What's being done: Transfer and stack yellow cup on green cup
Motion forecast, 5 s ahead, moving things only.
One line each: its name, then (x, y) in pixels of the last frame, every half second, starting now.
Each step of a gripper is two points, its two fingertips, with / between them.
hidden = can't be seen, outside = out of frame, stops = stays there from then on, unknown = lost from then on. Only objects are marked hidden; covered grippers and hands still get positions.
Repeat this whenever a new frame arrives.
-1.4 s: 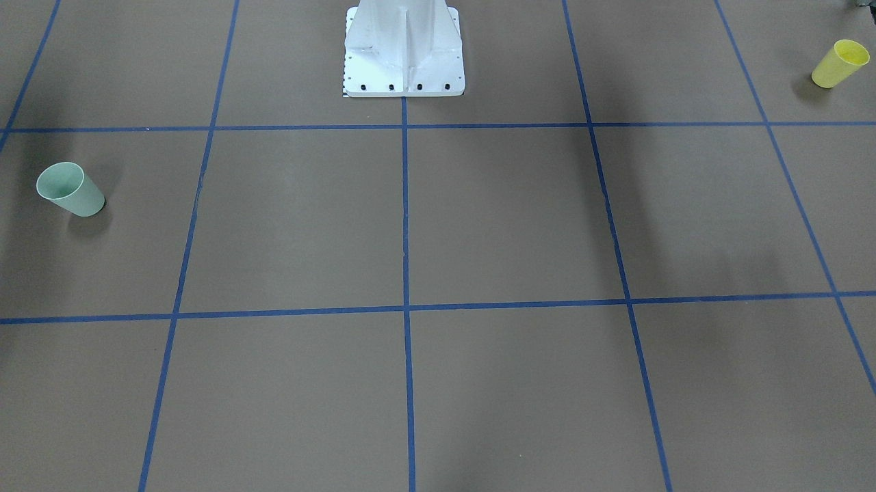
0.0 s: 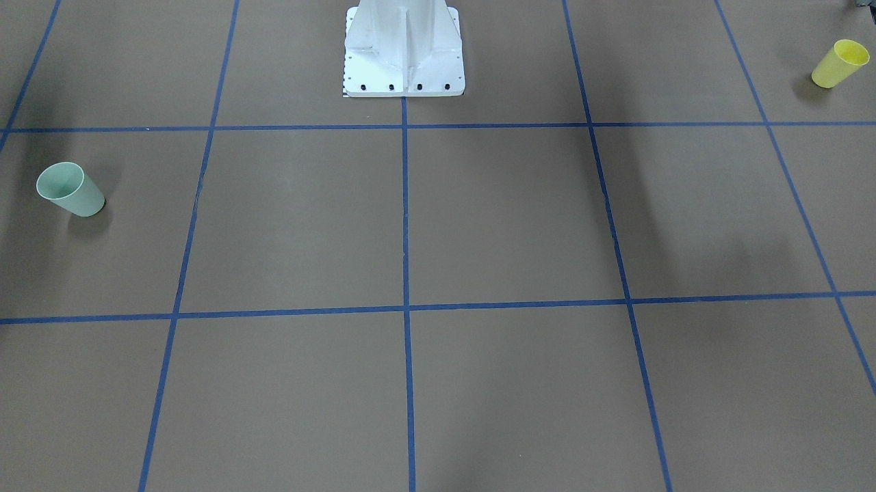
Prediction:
robot's left gripper: outside outside outside outside outside/(856, 149) (861, 139)/(835, 164) (845, 133)/(834, 168) (858, 106)/(861, 145) (849, 74)/(868, 109) (819, 51)/(845, 80) (812, 50)/(839, 77)

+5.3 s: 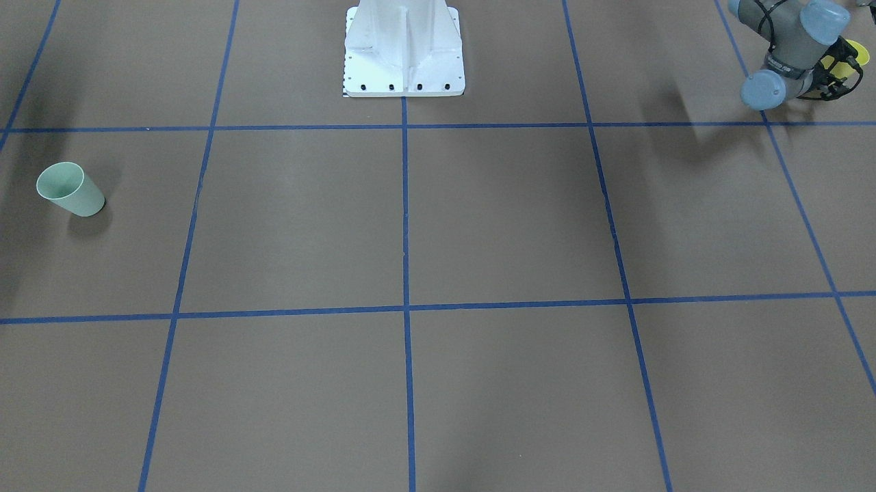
yellow cup: (839, 63) (839, 63) (839, 63) hidden hidden hidden hidden (725, 291) (573, 294) (499, 277) (426, 261)
robot's left gripper: (814, 53)/(841, 80) (819, 58)/(845, 84) (829, 58)/(851, 79) (862, 41)/outside outside outside (861, 230)/(845, 250) (726, 315)/(695, 320) (535, 309)/(497, 289) (482, 303)/(448, 281) (433, 281)/(401, 257)
robot's right gripper: outside outside outside outside outside outside outside outside outside outside (22, 212)/outside

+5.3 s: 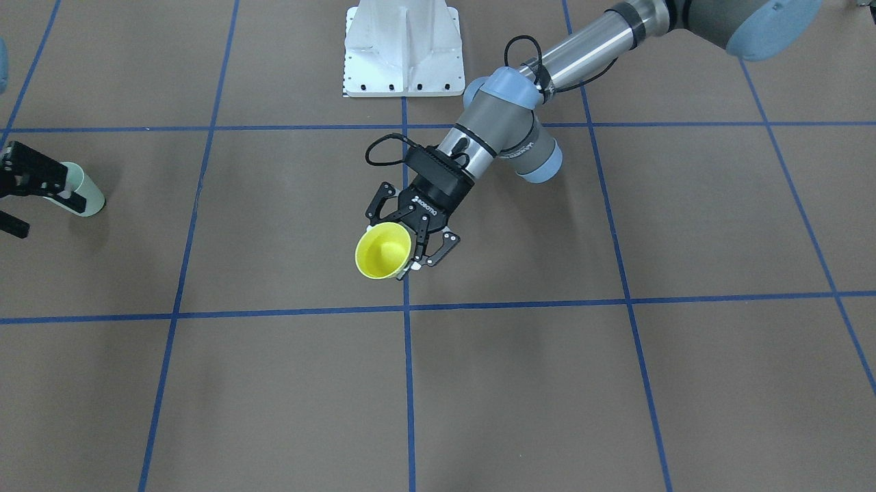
yellow cup: (385, 251) (377, 227) (369, 203) (362, 190) (355, 185) (347, 174) (338, 160) (335, 158) (331, 157) (327, 158) (312, 191)
robot's left gripper: (385, 276)/(355, 250) (348, 257)/(323, 229) (379, 231)/(355, 202) (375, 210)/(350, 176) (362, 197)/(341, 167) (355, 187)/(337, 160) (346, 171)/(328, 143) (344, 169)/(326, 141) (340, 167)/(322, 139) (337, 166)/(318, 137) (342, 174)/(321, 141)
robot's right gripper: (107, 213)/(53, 237) (259, 193)/(207, 217) (321, 169)/(270, 195) (342, 157)/(292, 183) (345, 156)/(296, 182) (346, 161)/(296, 185) (343, 163)/(295, 187) (339, 158)/(296, 180) (338, 152)/(296, 174) (339, 152)/(305, 170) (324, 156)/(315, 161)

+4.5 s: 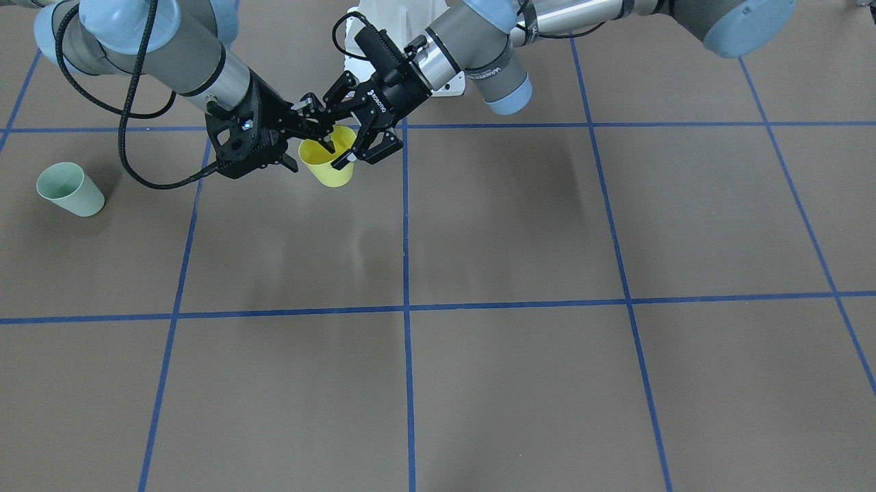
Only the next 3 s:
yellow cup: (328, 156) (313, 189) (298, 222) (284, 246) (273, 247) (262, 248) (255, 249)
robot's left gripper: (337, 166)/(318, 137) (341, 173)/(321, 141) (356, 173)/(326, 130) (383, 164)/(353, 121) (400, 171)/(367, 129) (459, 200)/(415, 164) (574, 270)/(520, 248)
robot's right gripper: (340, 151)/(303, 170) (325, 156)/(315, 162) (273, 166)/(267, 169) (160, 198)/(160, 198) (130, 210)/(130, 210) (116, 212)/(95, 215) (56, 218)/outside

